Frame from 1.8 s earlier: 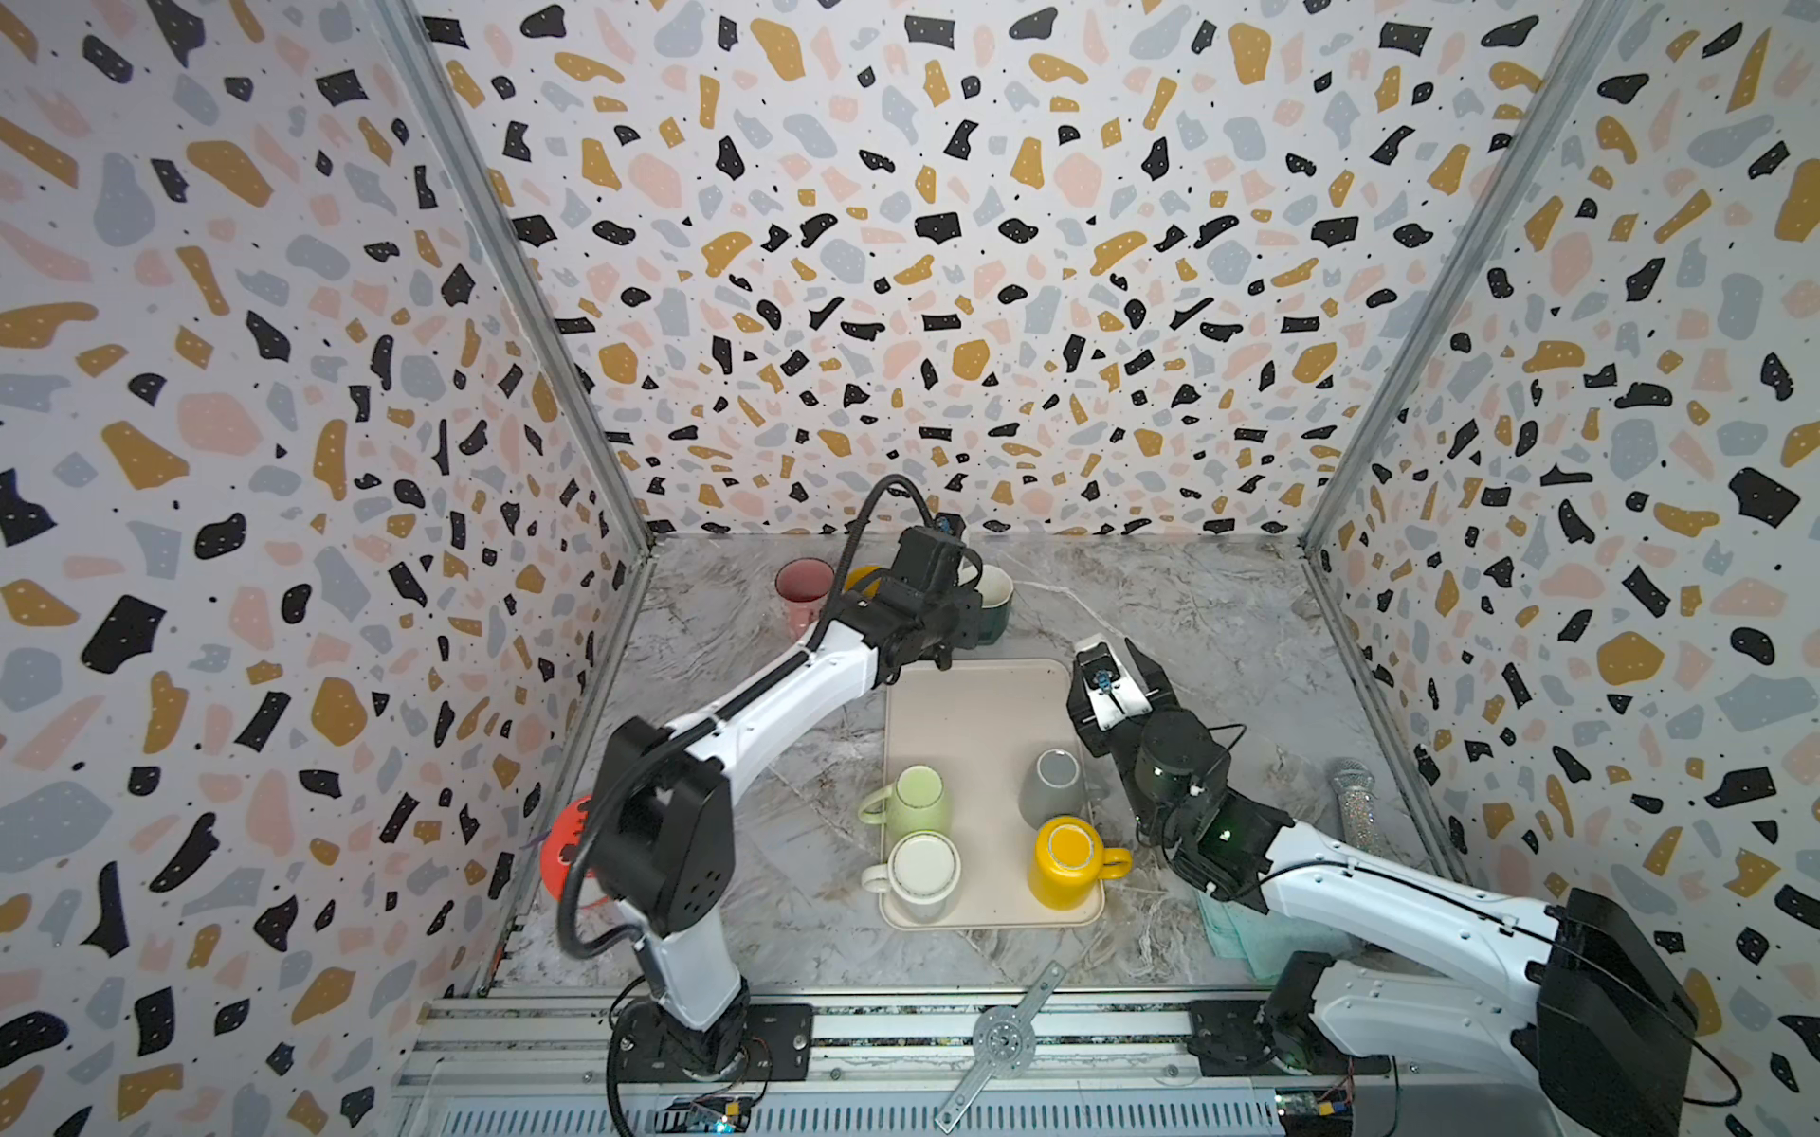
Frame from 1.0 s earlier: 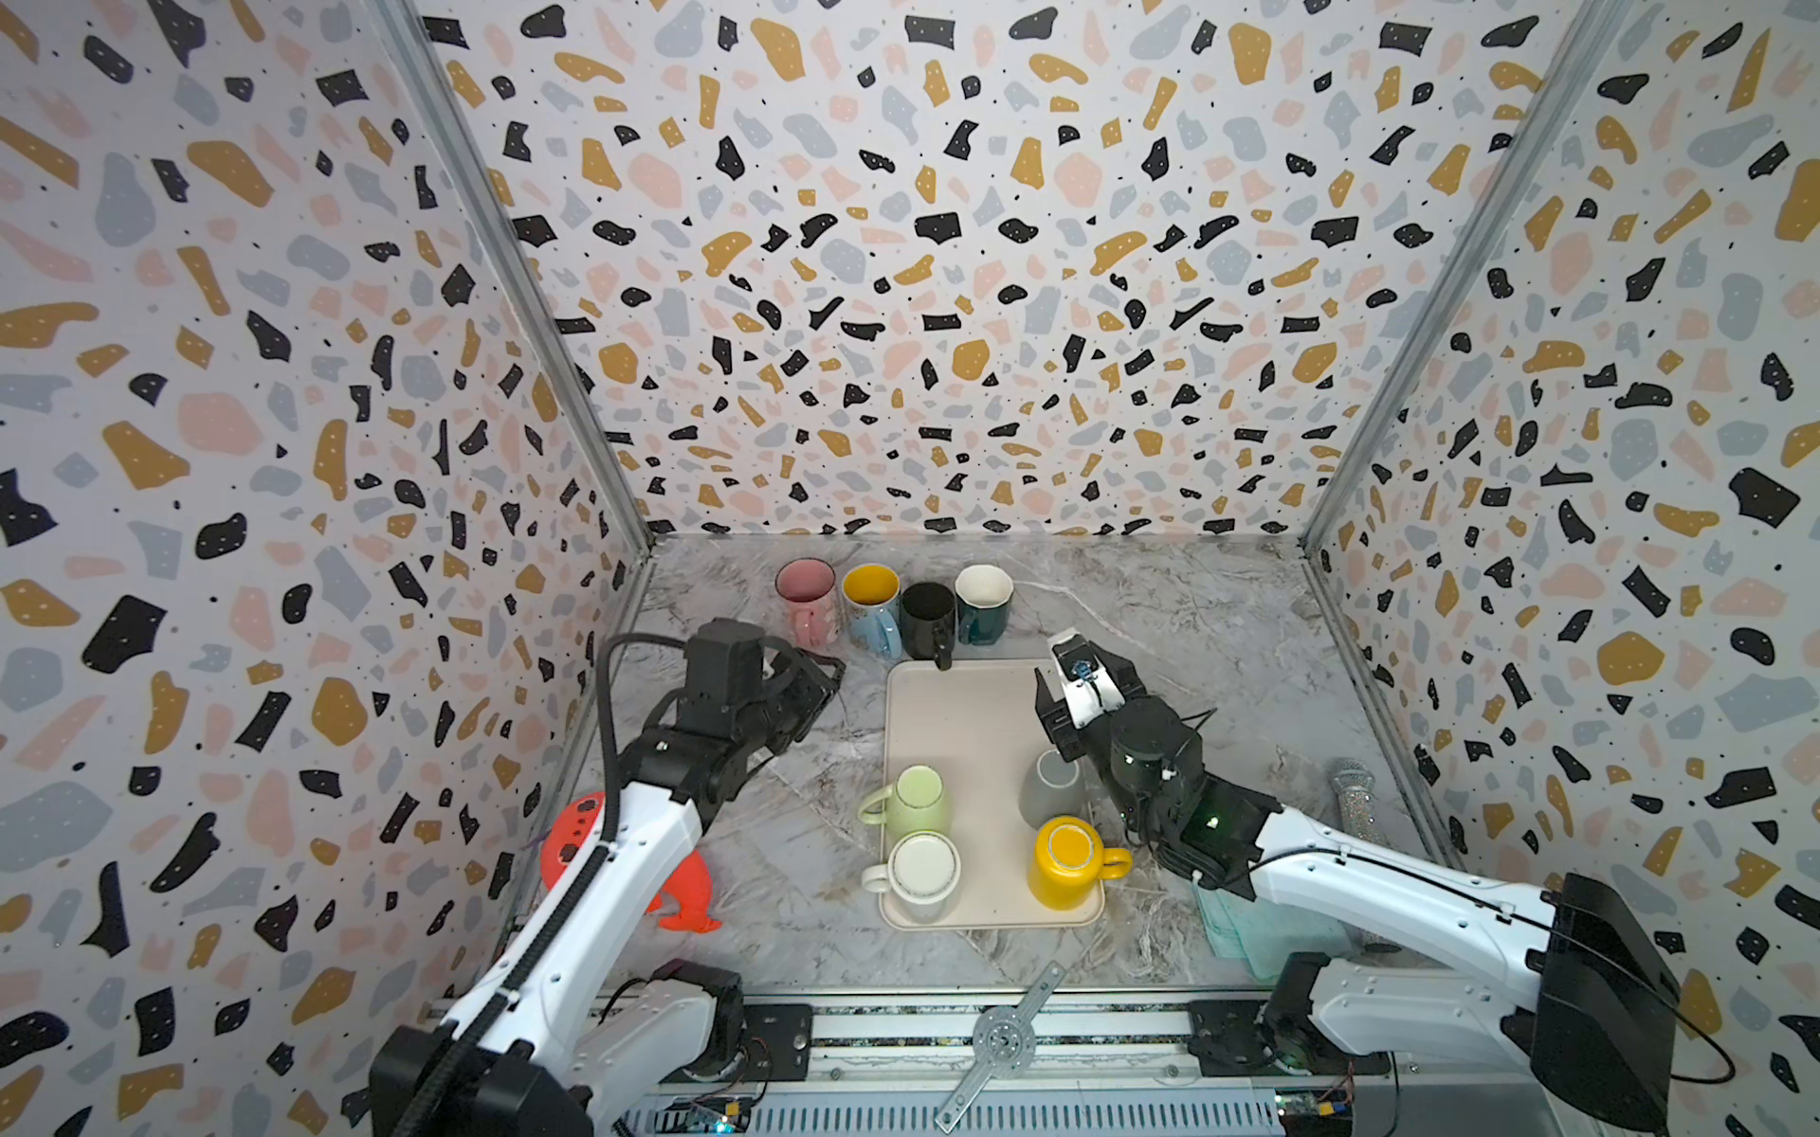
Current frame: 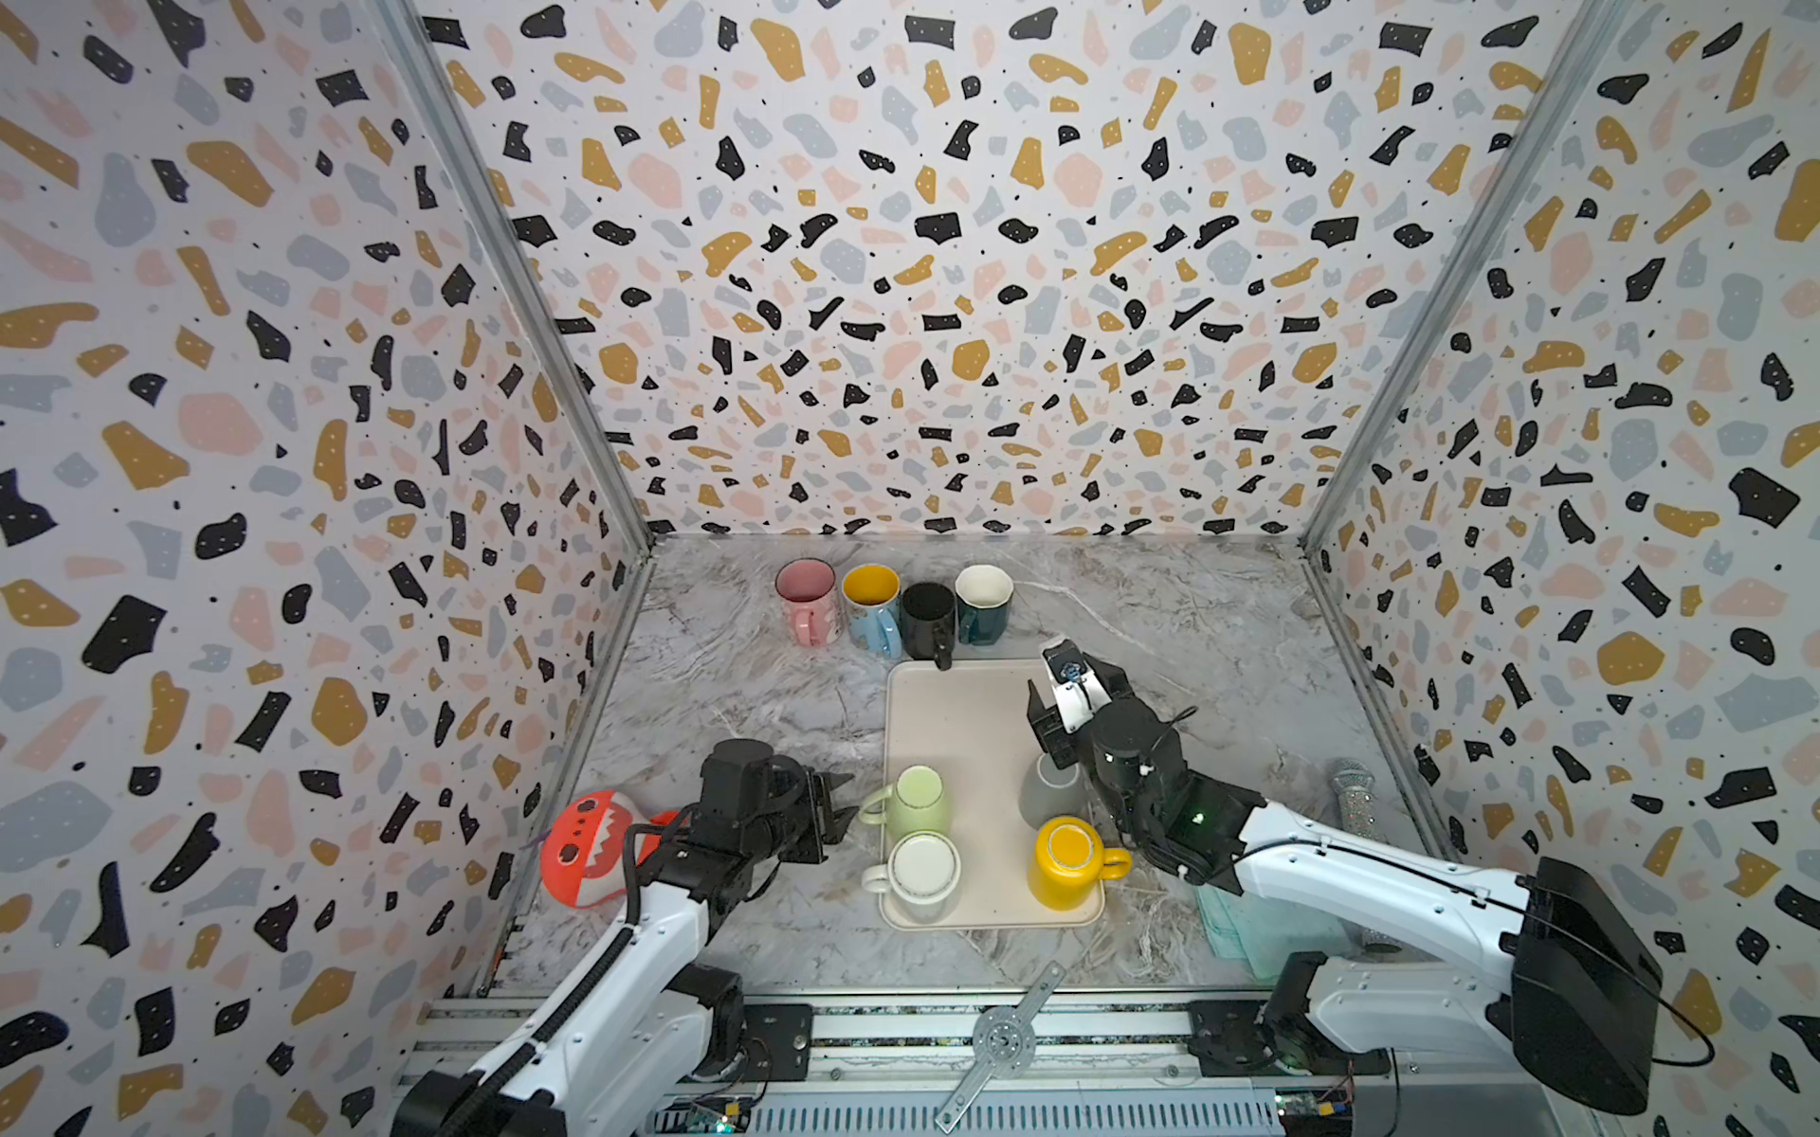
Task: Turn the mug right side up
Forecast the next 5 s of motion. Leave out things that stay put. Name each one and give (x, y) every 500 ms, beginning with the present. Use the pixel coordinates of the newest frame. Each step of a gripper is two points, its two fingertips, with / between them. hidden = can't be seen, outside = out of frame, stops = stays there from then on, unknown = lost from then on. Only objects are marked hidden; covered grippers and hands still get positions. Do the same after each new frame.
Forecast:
light green mug: (913, 804) (913, 804) (913, 804) (913, 803) (913, 800) (913, 797) (914, 797) (917, 763) (901, 727) (856, 683) (838, 649)
robot's left gripper: (854, 805)/(849, 777) (859, 811)/(855, 781) (872, 806)/(870, 777) (877, 801)/(874, 774) (880, 794)/(878, 774) (885, 781)/(883, 766) (898, 762)/(897, 757) (910, 720)/(910, 716) (902, 677)/(902, 674) (859, 618)/(861, 616) (862, 632)/(865, 631)
robot's right gripper: (1032, 683)/(1082, 658) (1026, 682)/(1076, 657) (1021, 681)/(1072, 656) (1021, 682)/(1072, 657) (1022, 684)/(1072, 659) (1021, 686)/(1071, 661) (1021, 683)/(1071, 657) (1024, 684)/(1073, 658) (1030, 684)/(1079, 659) (1010, 671)/(1062, 641) (986, 662)/(1036, 628)

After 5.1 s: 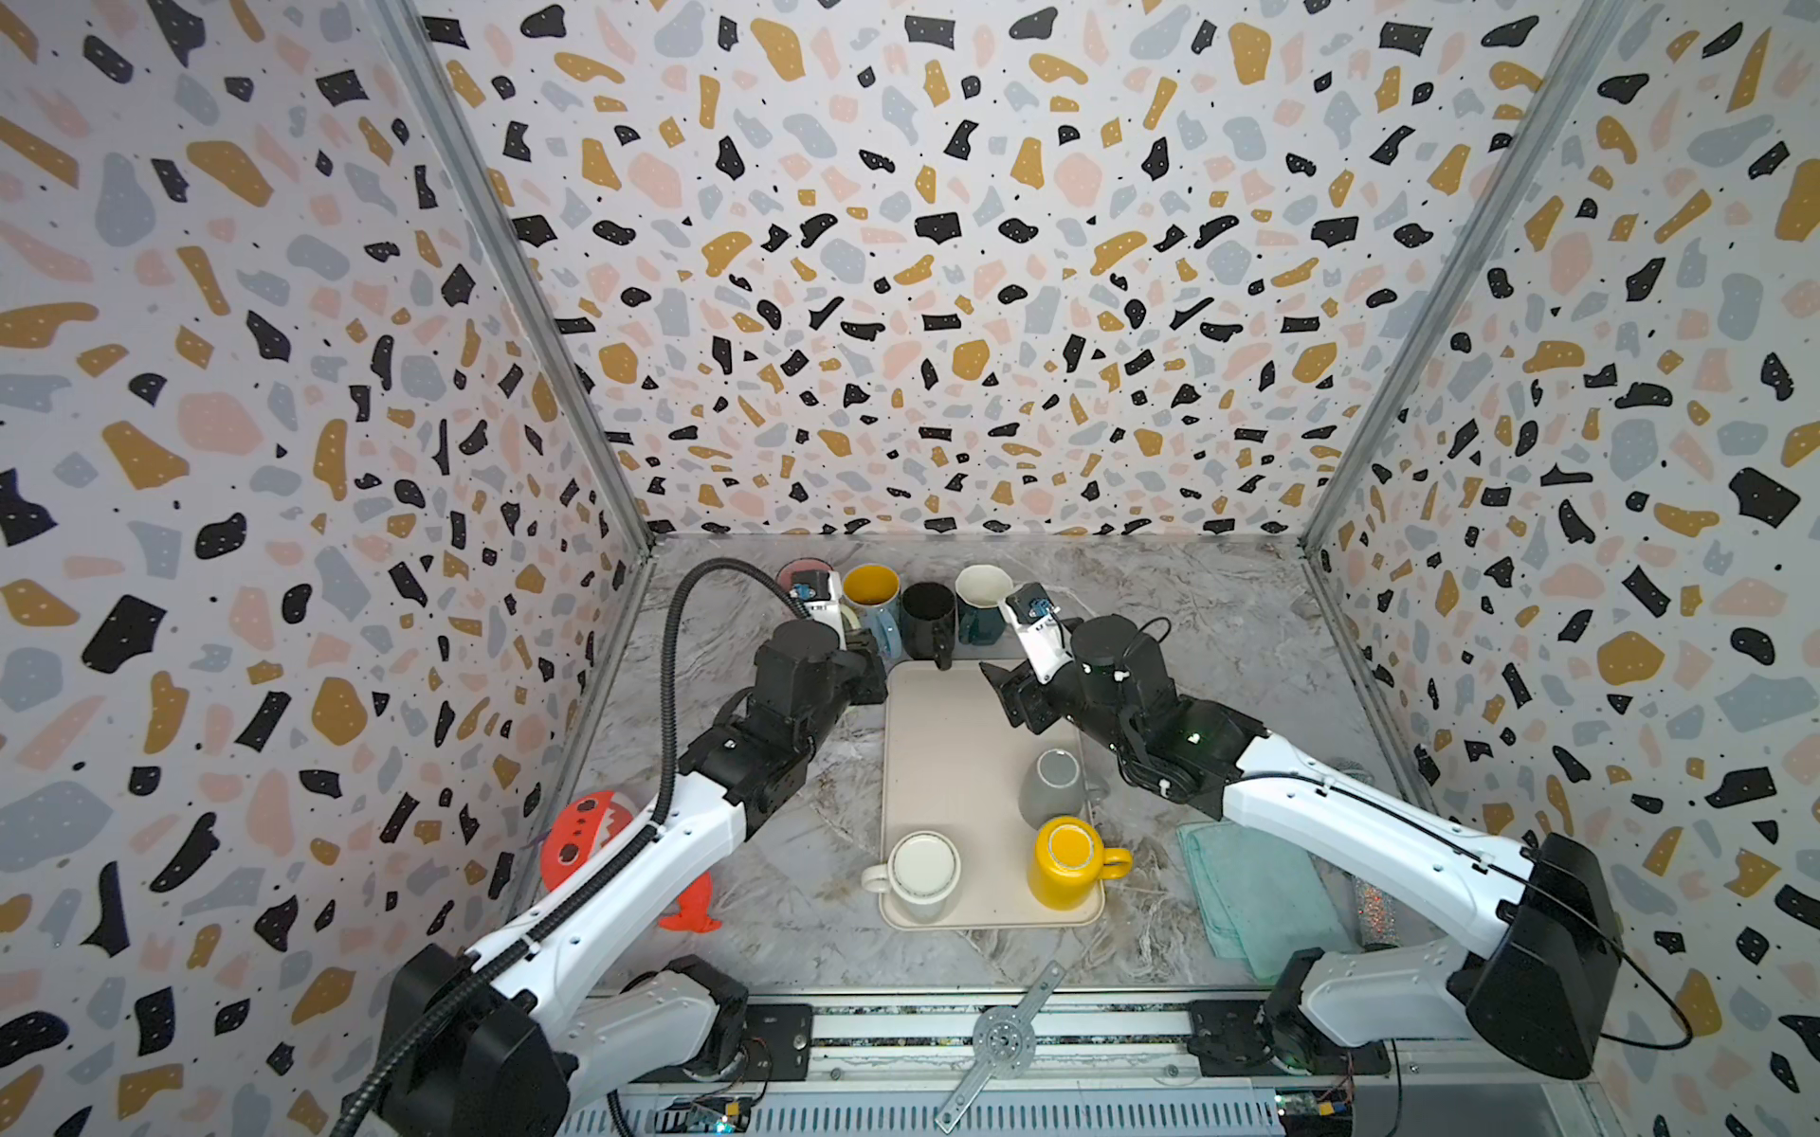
light green mug: (836, 642) (836, 677) (831, 684) (863, 695) (879, 694) (874, 684) (889, 689) stops
robot's left gripper: (865, 632)/(868, 632) (888, 666)/(892, 667) (891, 672)/(895, 673) (917, 693)/(920, 694) (929, 697)/(931, 698) (938, 691)/(941, 692) (950, 701)/(953, 703) stops
robot's right gripper: (984, 664)/(1033, 629) (987, 642)/(1032, 611) (981, 636)/(1017, 601) (959, 641)/(984, 599) (962, 680)/(975, 633) (960, 685)/(966, 640) (951, 697)/(952, 656) (945, 707)/(945, 676) (938, 711)/(939, 692) stops

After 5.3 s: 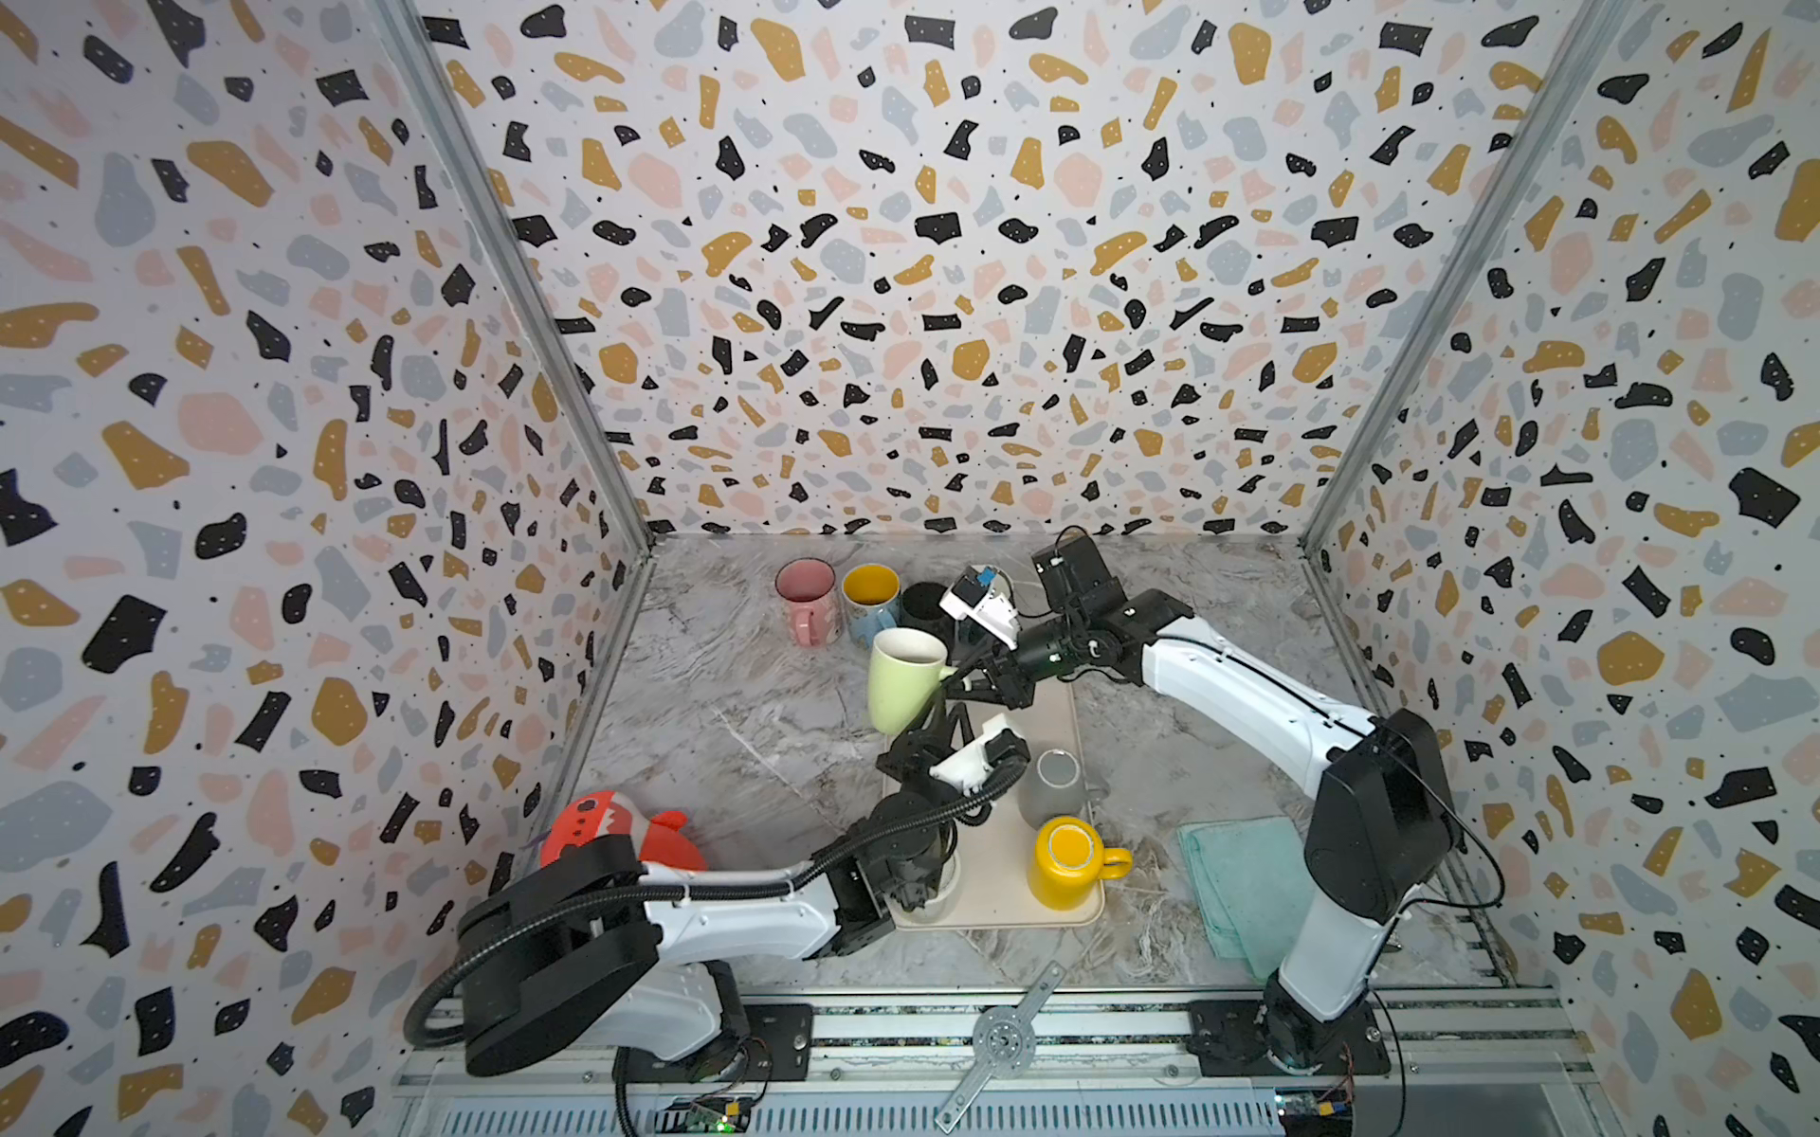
light green mug: (907, 679) (947, 671) (1018, 637) (1055, 620) (1052, 615) stops
robot's left gripper: (940, 691)/(960, 705) (914, 669)/(947, 684) (840, 622)/(900, 627) (834, 607)/(893, 606) (825, 601)/(875, 594) stops
robot's right gripper: (939, 693)/(942, 688) (975, 684)/(979, 680) (1041, 658)/(1047, 654) (1072, 637)/(1080, 634) (1062, 643)/(1070, 641) (1052, 627)/(1059, 625) stops

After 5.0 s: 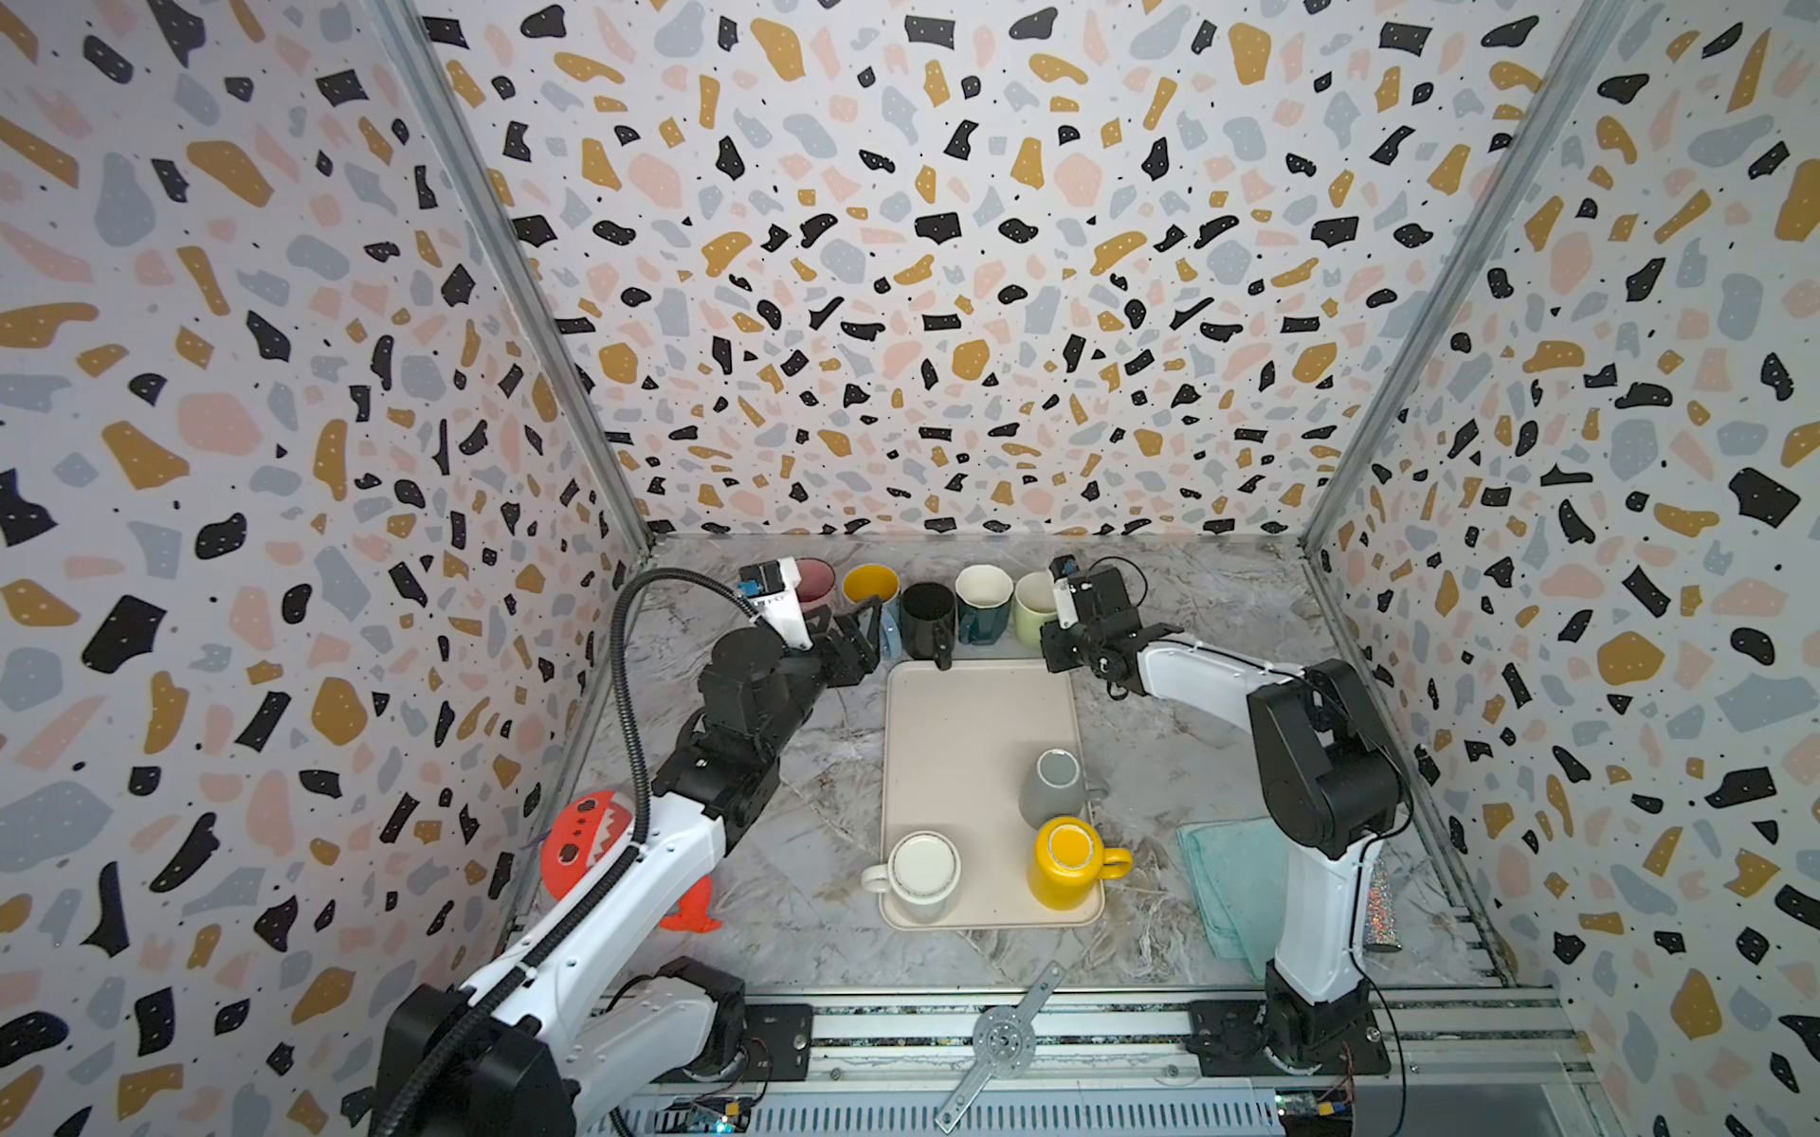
robot's left gripper: (829, 607)/(876, 600) (820, 608)/(869, 602) (809, 614)/(859, 608) (800, 637)/(851, 624) (802, 641)/(853, 626) (802, 646)/(852, 630) stops
robot's right gripper: (1045, 636)/(1061, 632) (1039, 638)/(1076, 629) (1047, 638)/(1088, 627) (1055, 661)/(1090, 659) (1052, 716)/(1078, 736) (1062, 727)/(1082, 758) (1087, 757)/(1101, 794) (1101, 763)/(1107, 805) (1101, 754)/(1105, 795) (1100, 755)/(1102, 791) (1090, 751)/(1092, 785)

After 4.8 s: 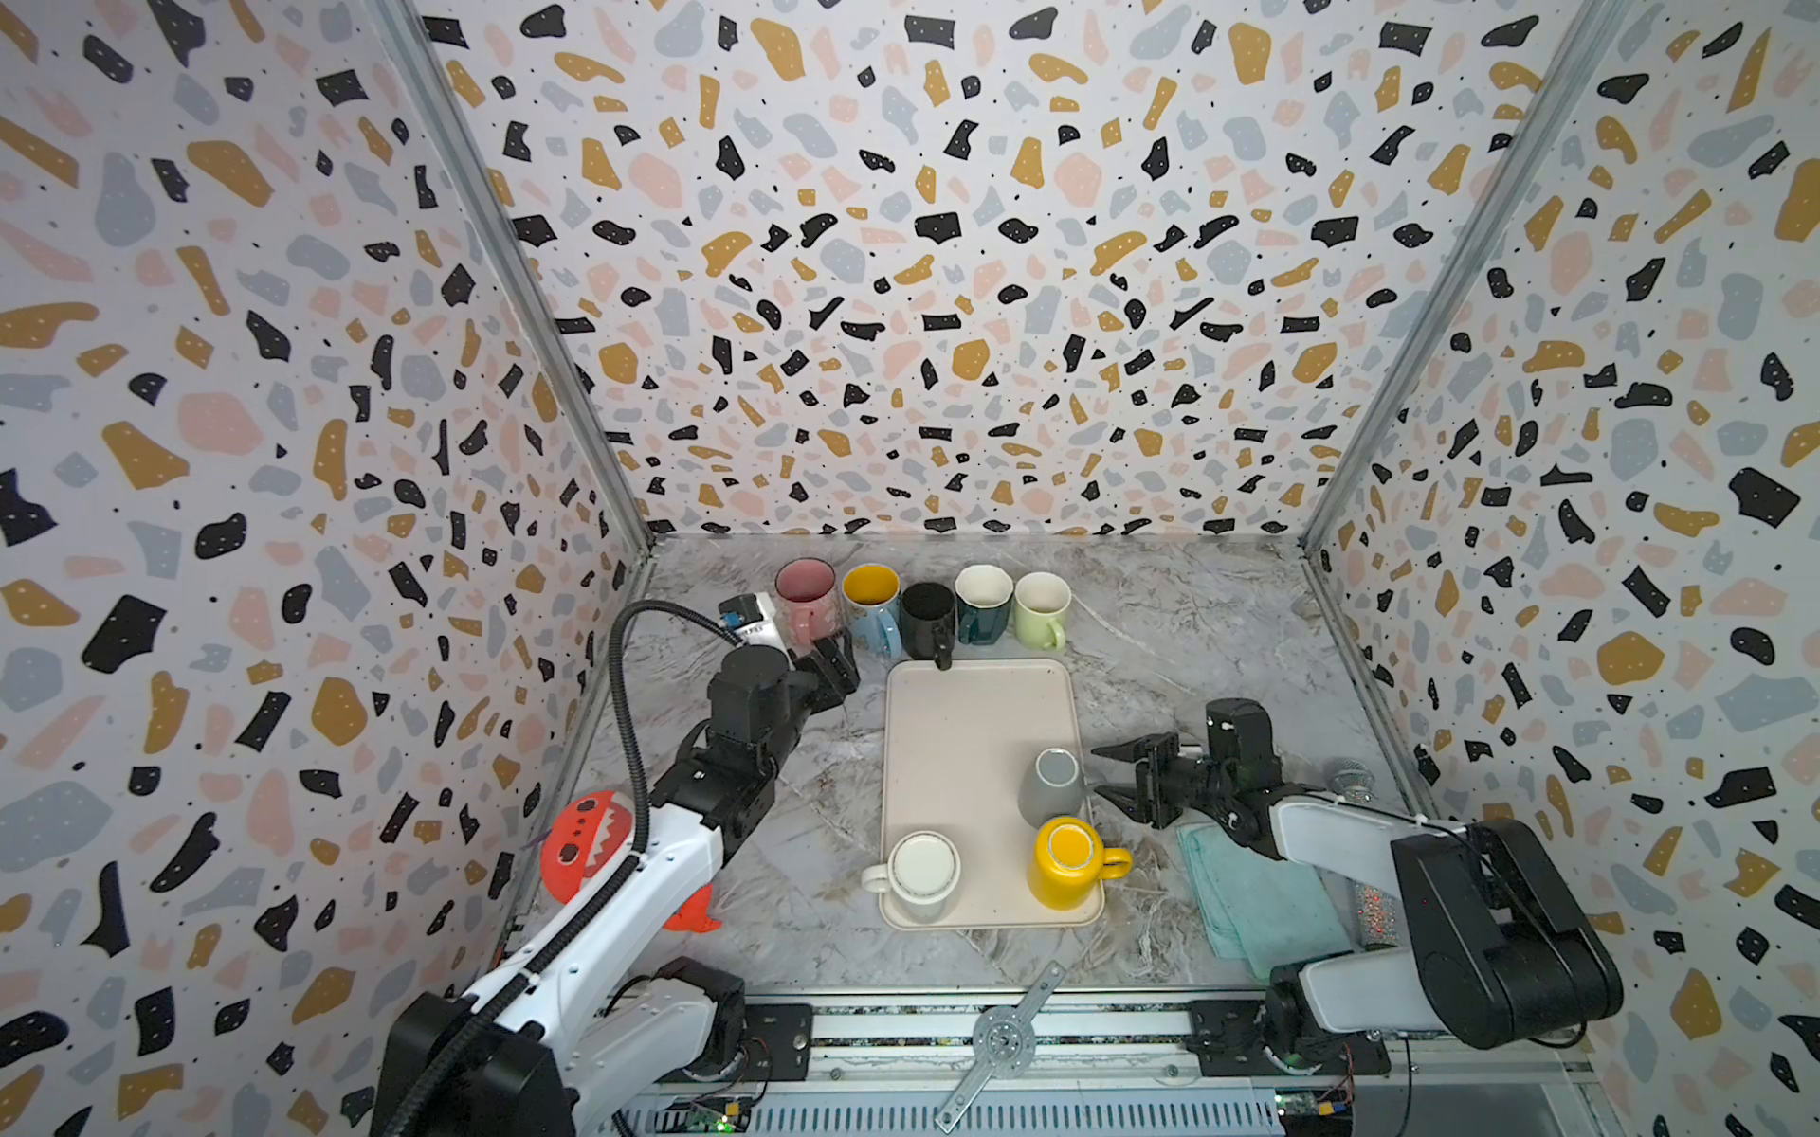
grey mug: (1052, 787) (1051, 787) (1046, 785) (1044, 783) (1044, 768) (1040, 732) (1032, 695) (1038, 714) (1031, 699) (1050, 674) (1055, 662)
robot's left gripper: (792, 652)/(844, 632) (790, 651)/(842, 632) (788, 651)/(840, 631) (785, 651)/(837, 632) (781, 652)/(833, 632) (783, 652)/(835, 632) (790, 635)/(843, 618) (820, 616)/(868, 606) (886, 583)/(927, 592) (926, 616)/(963, 641) (957, 629)/(991, 662)
robot's right gripper: (1094, 753)/(1096, 789) (1083, 753)/(1086, 785) (1076, 752)/(1078, 777) (1065, 750)/(1066, 767) (1038, 716)/(1038, 720) (1028, 683)/(1028, 687) (1008, 637)/(1010, 639) (1002, 676)/(1006, 676) stops

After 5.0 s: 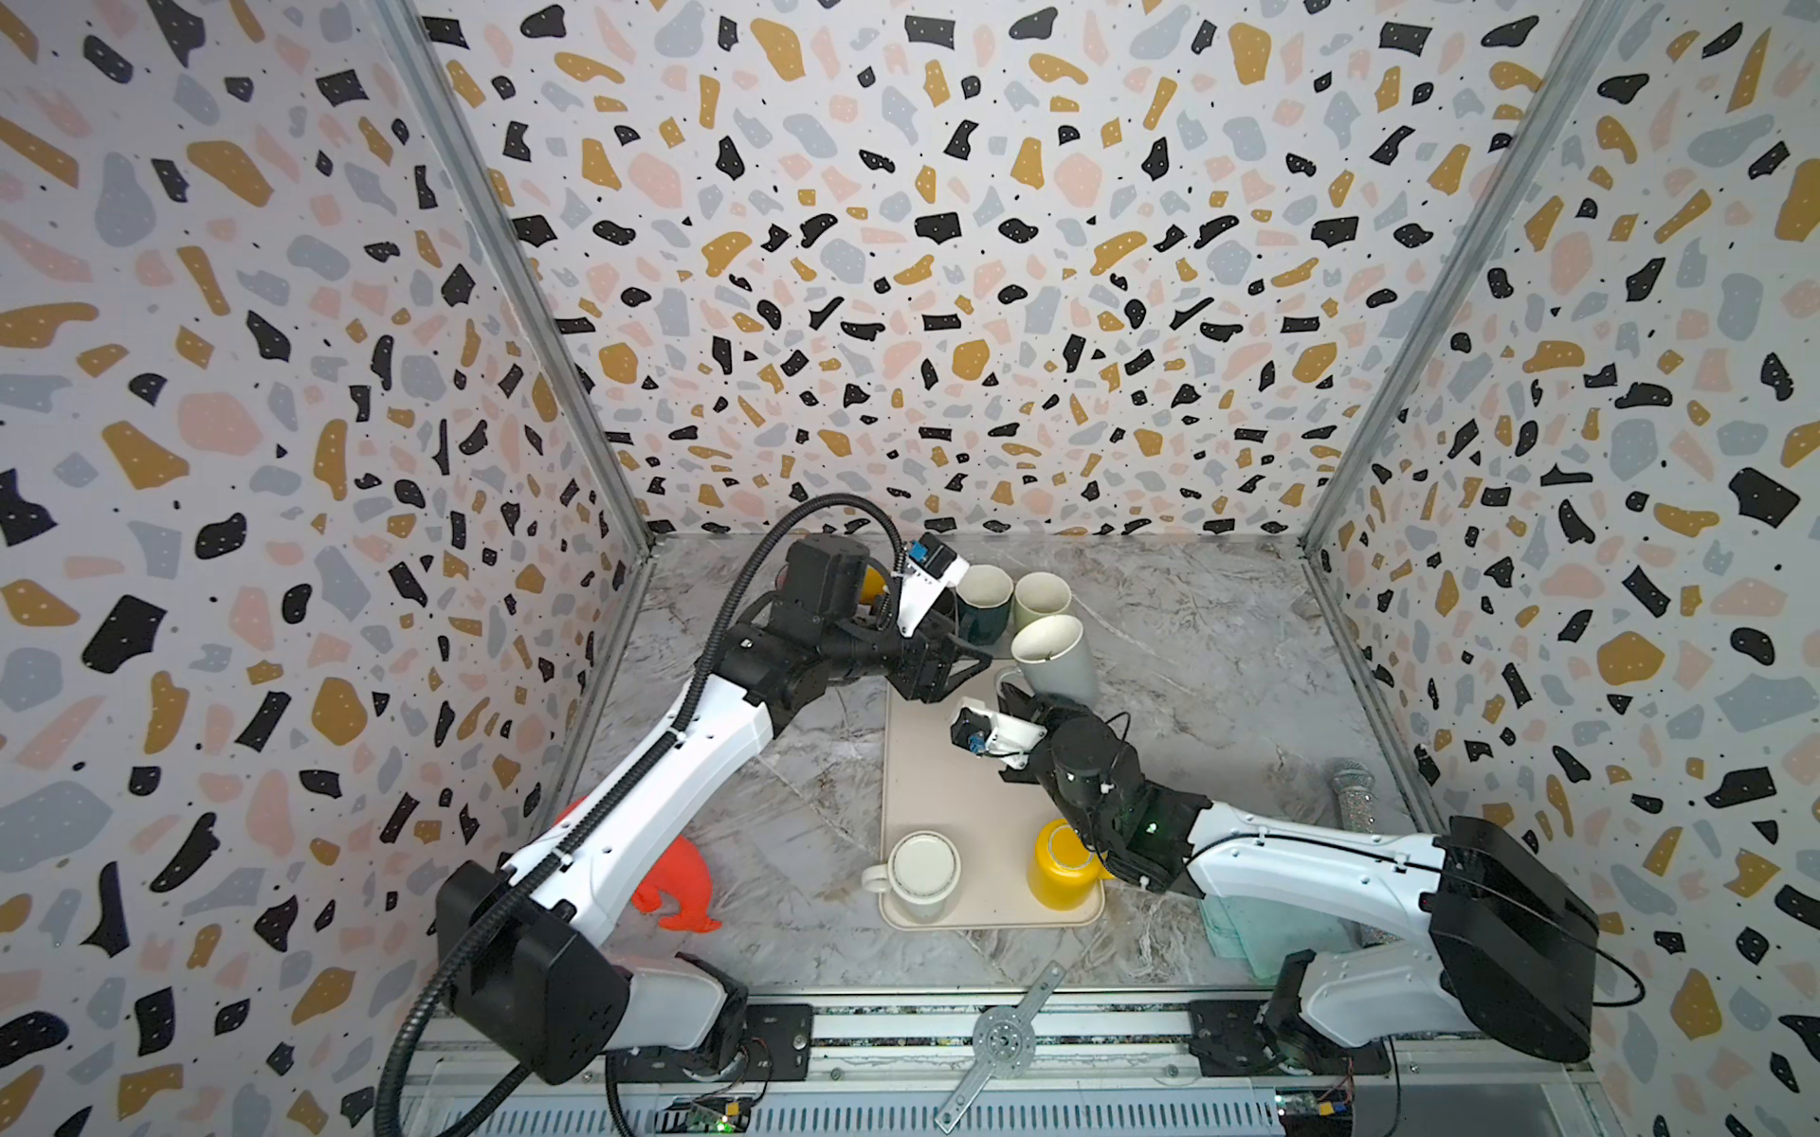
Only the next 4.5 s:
grey mug: (1055, 662) (1046, 662) (1038, 661) (1035, 658) (1033, 653) (1037, 645) (1032, 654) (1044, 660) (1077, 652) (1104, 637)
robot's left gripper: (957, 629)/(991, 662) (966, 646)/(998, 682) (983, 656)/(1012, 693) (990, 661)/(1011, 688) (1002, 677)/(1007, 684) (1006, 666)/(1011, 672) (998, 679)/(1004, 684) (1012, 677)/(1018, 682) (1059, 664)/(1066, 668) (1091, 656)/(1098, 659)
robot's right gripper: (1002, 690)/(1005, 686) (996, 688)/(999, 684) (984, 686)/(986, 682) (985, 682)/(987, 678) (984, 682)/(987, 678) (981, 699)/(1000, 671) (1027, 680)/(1063, 650) (1133, 639)/(1150, 633) (1150, 646)/(1151, 646) (1183, 628)/(1184, 628)

